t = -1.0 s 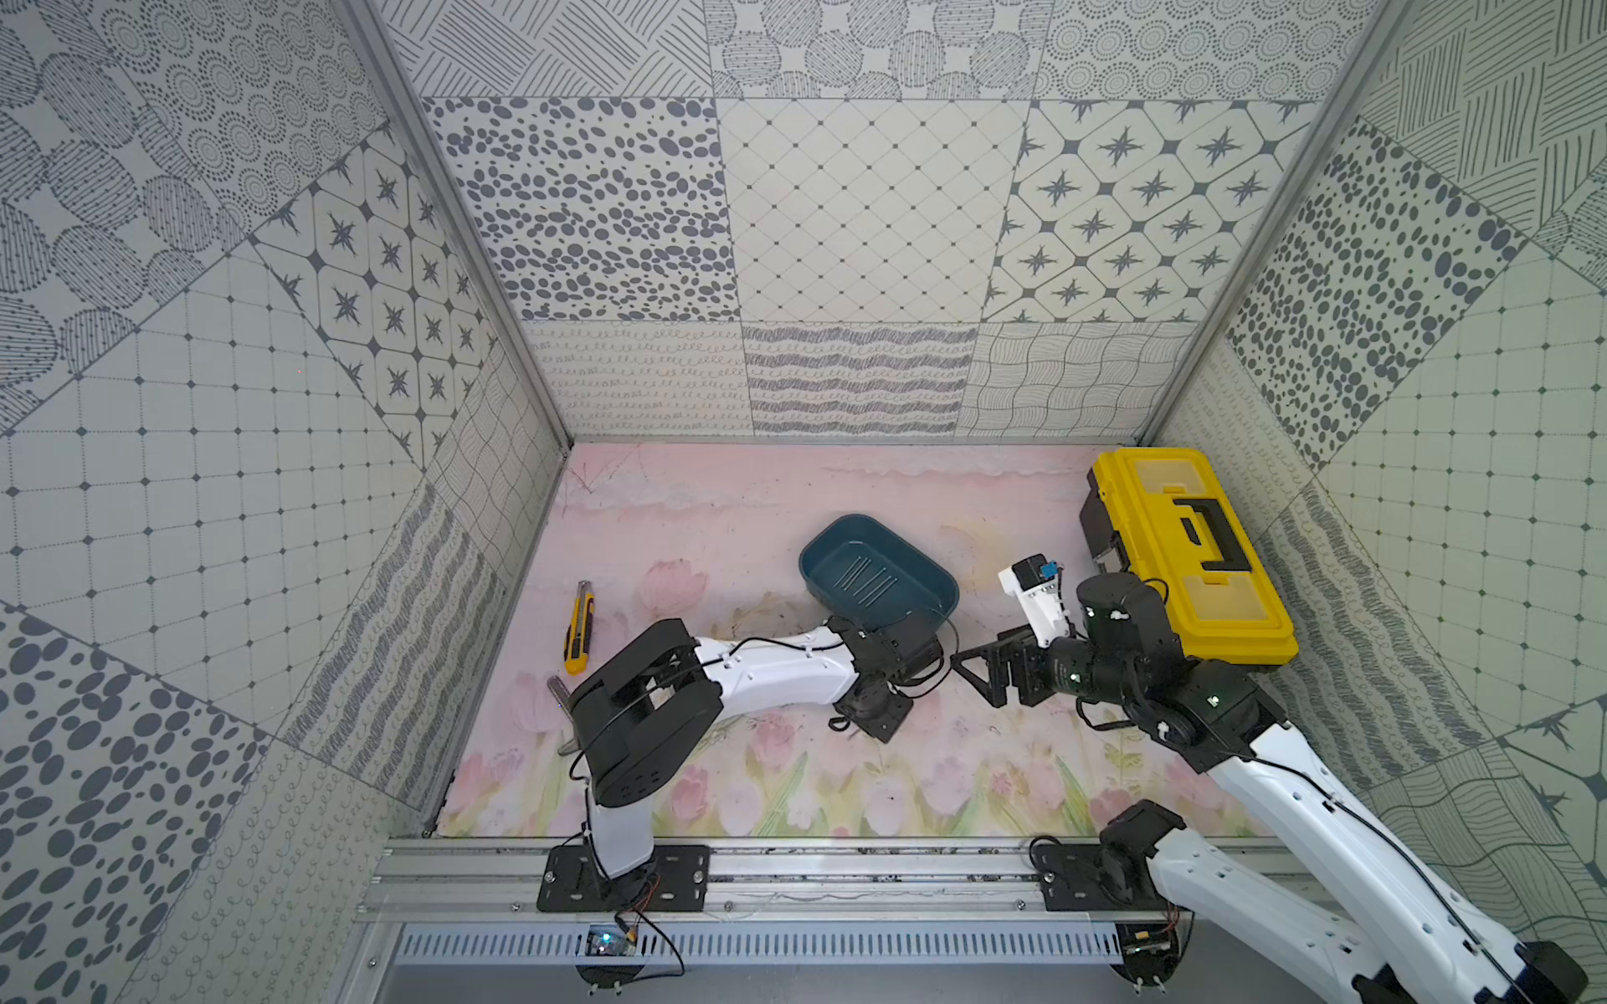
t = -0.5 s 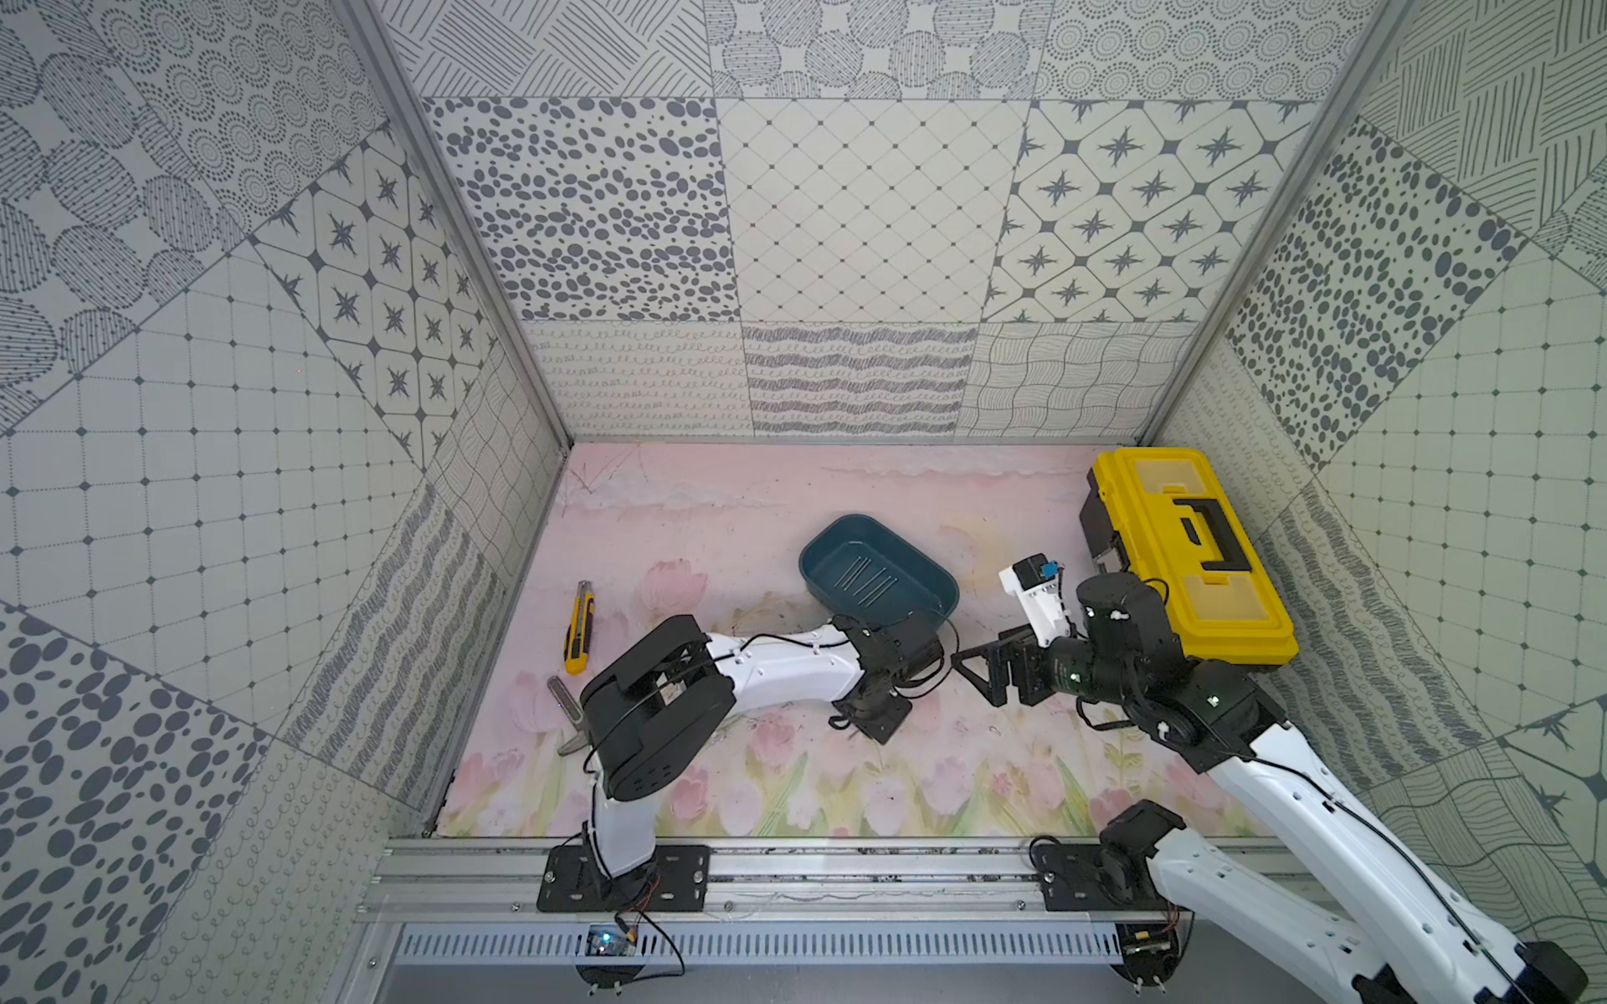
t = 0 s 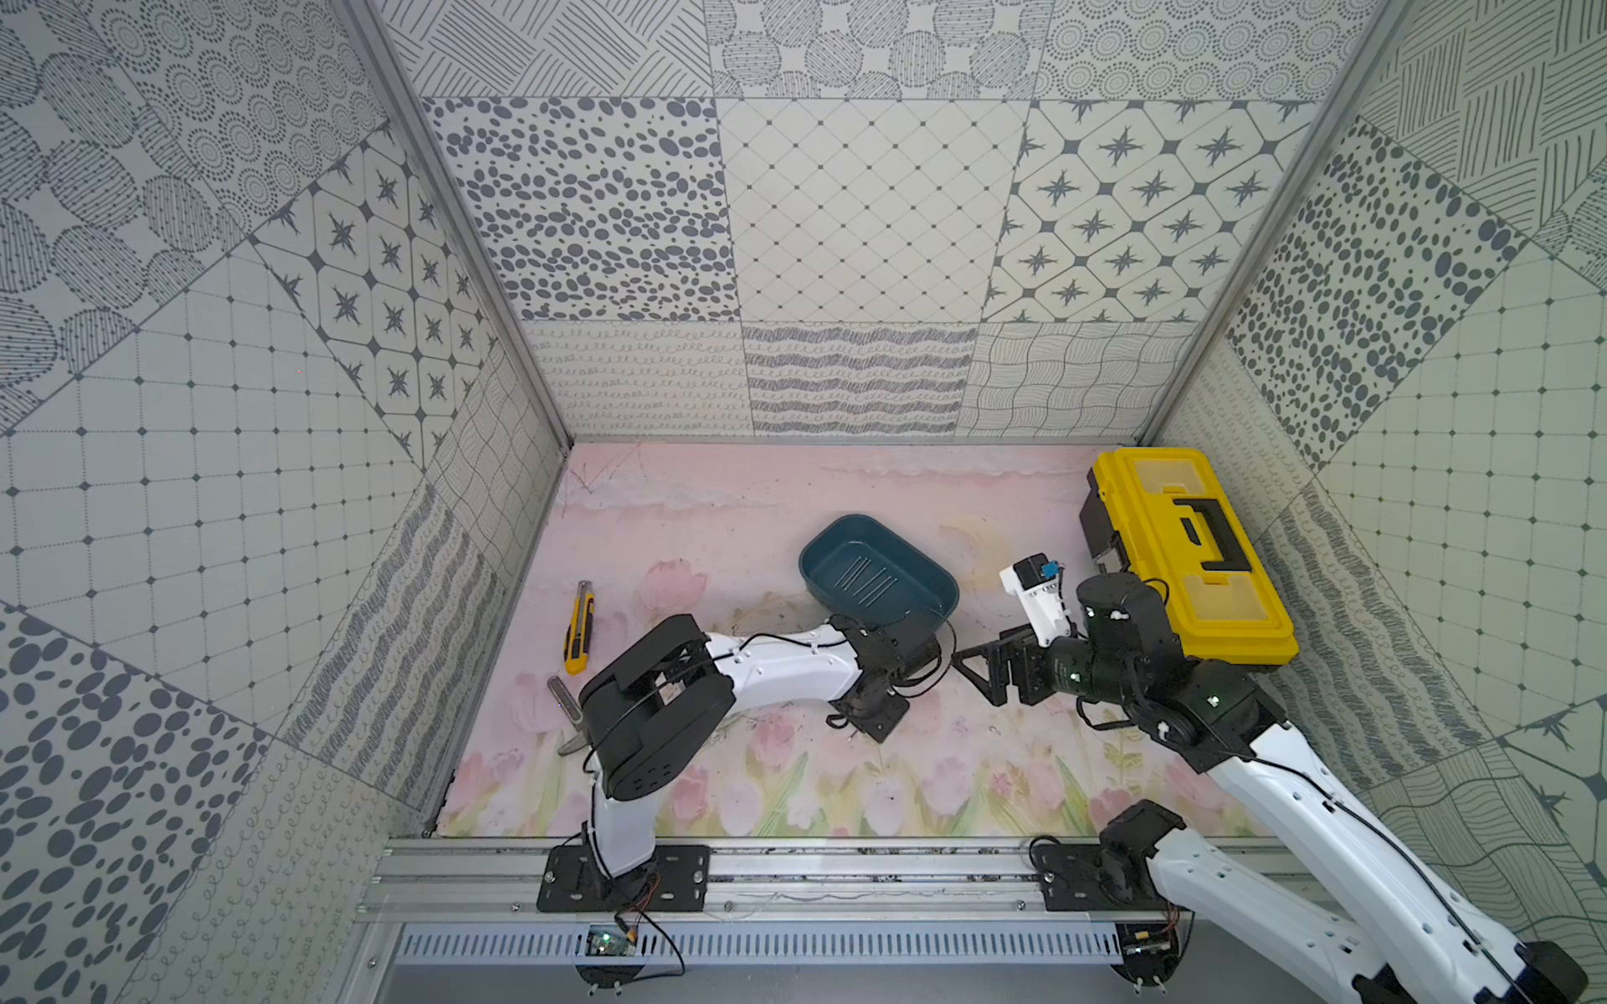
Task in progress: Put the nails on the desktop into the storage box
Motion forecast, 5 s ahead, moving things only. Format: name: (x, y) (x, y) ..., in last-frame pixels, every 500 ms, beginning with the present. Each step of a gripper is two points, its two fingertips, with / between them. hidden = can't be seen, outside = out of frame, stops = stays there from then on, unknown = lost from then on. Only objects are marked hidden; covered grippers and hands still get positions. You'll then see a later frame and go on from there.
robot's left gripper: (870, 718)/(871, 719) (865, 713)/(866, 714) (857, 689)/(858, 689) (856, 634)/(857, 635) (894, 578)/(894, 579) (904, 580)/(905, 580) (903, 591)/(904, 592) stops

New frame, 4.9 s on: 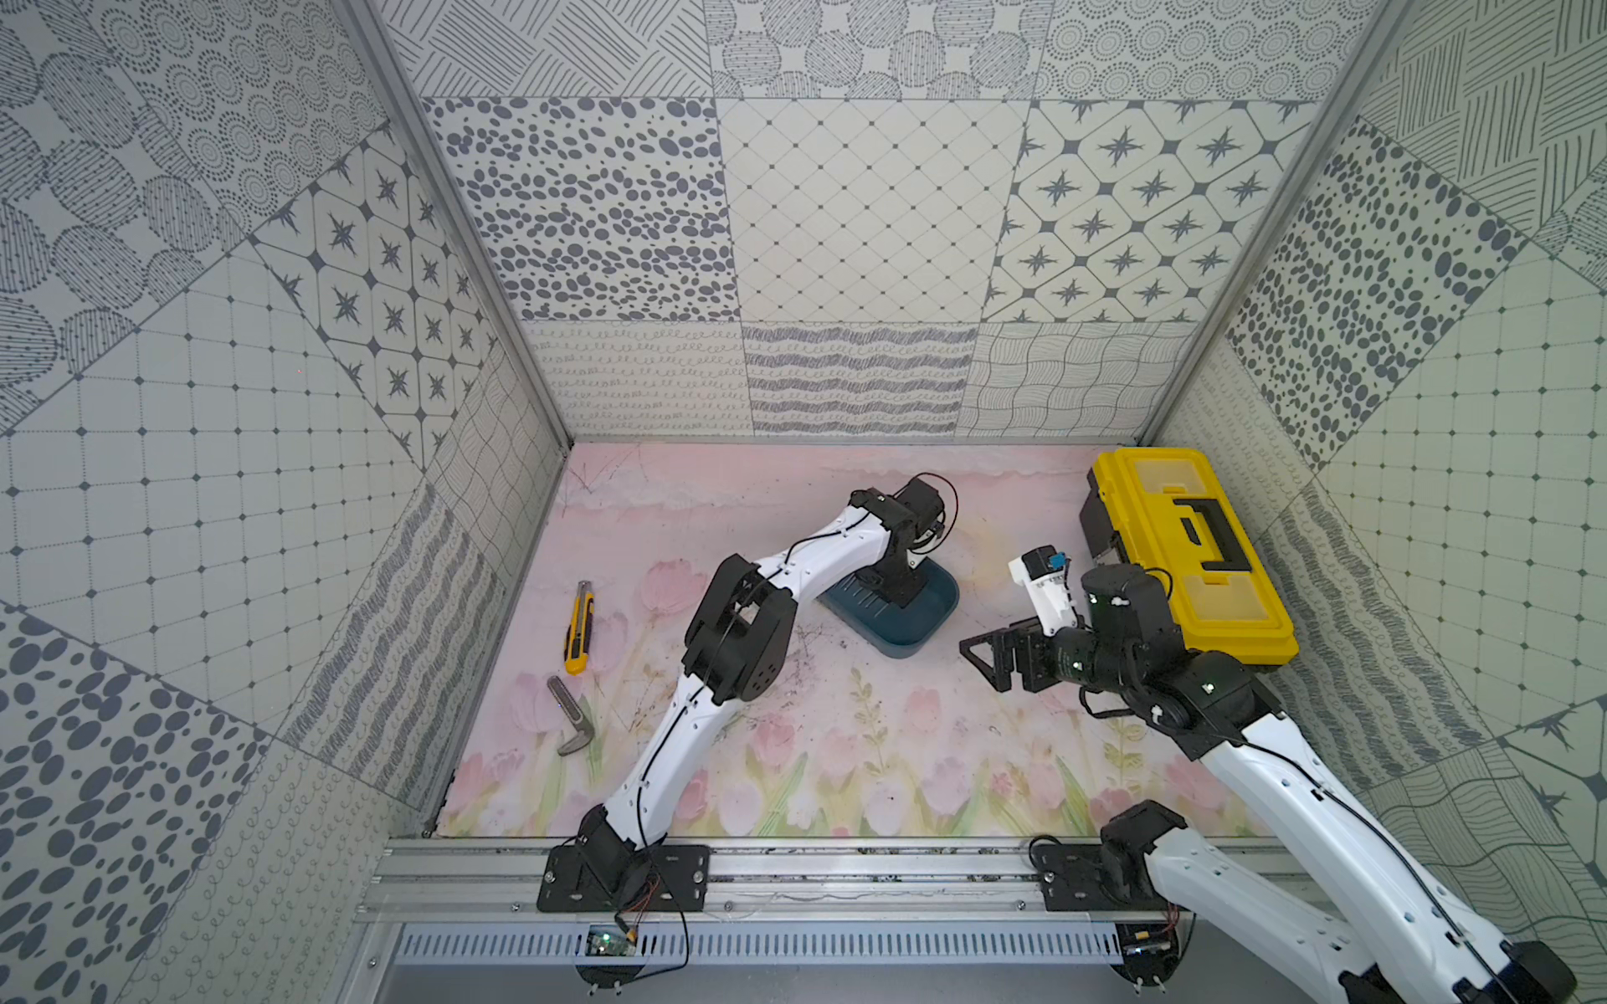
robot's left gripper: (896, 598)/(897, 599) (895, 601)/(896, 602) (894, 600)/(898, 603) (894, 598)/(900, 603) (894, 587)/(901, 593) (862, 553)/(887, 571) (752, 544)/(816, 569) (661, 587)/(728, 597) (635, 635)/(696, 630) (658, 596)/(715, 594) (661, 588)/(718, 587)
robot's right gripper: (962, 646)/(1011, 630) (962, 646)/(1012, 630) (962, 646)/(1011, 630) (962, 646)/(1011, 630) (963, 644)/(1012, 628) (982, 588)/(1042, 580) (976, 533)/(1038, 524) (1025, 549)/(1091, 549) (1025, 585)/(1087, 583) (1026, 569)/(1085, 570) (1024, 569)/(1083, 570)

